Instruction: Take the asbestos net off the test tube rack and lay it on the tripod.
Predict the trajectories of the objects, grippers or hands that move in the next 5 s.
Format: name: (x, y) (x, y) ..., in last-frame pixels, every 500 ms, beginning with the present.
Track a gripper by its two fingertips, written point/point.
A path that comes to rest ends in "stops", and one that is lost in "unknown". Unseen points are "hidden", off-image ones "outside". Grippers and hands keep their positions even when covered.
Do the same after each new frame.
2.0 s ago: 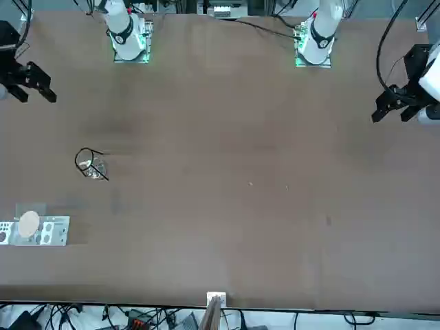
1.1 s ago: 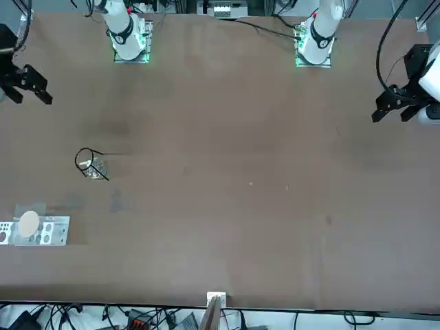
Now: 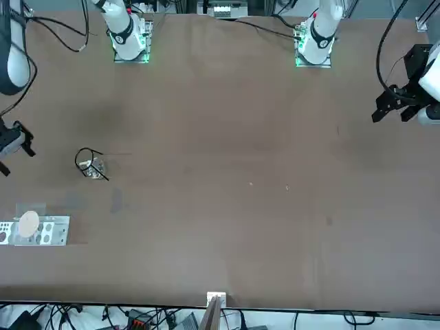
asbestos net with white disc: (29, 224) (29, 224) (29, 224) (29, 224) (29, 224) (29, 224) (29, 225) (28, 225) (20, 224) (9, 217) (3, 209)
left gripper: (7, 175)/(34, 155) (1, 196)/(21, 175) (9, 204)/(21, 191) (16, 211)/(20, 208) (20, 214)/(25, 211) (25, 218)/(29, 214) (28, 219)/(32, 216) (29, 217)/(32, 215) (16, 216)/(20, 215) outside (0, 195)/(3, 193)

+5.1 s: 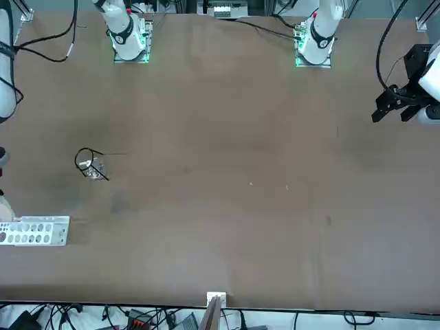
asbestos net with white disc: (3, 208) (13, 202) (27, 191) (48, 175) (68, 162) (80, 159) stops
left gripper: (0, 195)/(3, 193) (2, 192)/(5, 190) (23, 181)/(27, 179) (45, 168)/(46, 165) (68, 156)/(68, 152) (85, 154)/(85, 150) (89, 156)/(89, 153) stops

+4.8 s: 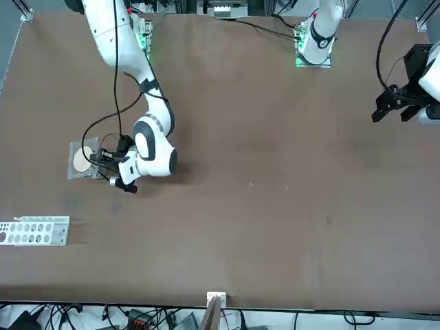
left gripper: (90, 158)/(90, 155) (89, 158)/(89, 155) (88, 157)/(88, 154) (90, 156)/(90, 153) (91, 156)/(91, 153) (89, 154)/(89, 151) (87, 153)/(87, 151) (87, 153)/(87, 151) (86, 155)/(87, 151) (87, 153)/(87, 148) (88, 151)/(88, 146)

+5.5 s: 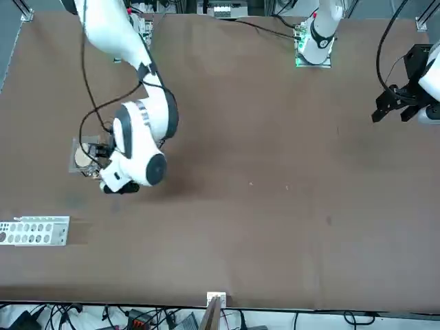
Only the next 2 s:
left gripper: (89, 148)/(89, 144) (84, 147)/(84, 142) (70, 142)/(71, 136) (57, 134)/(60, 128) (58, 114)/(61, 109)

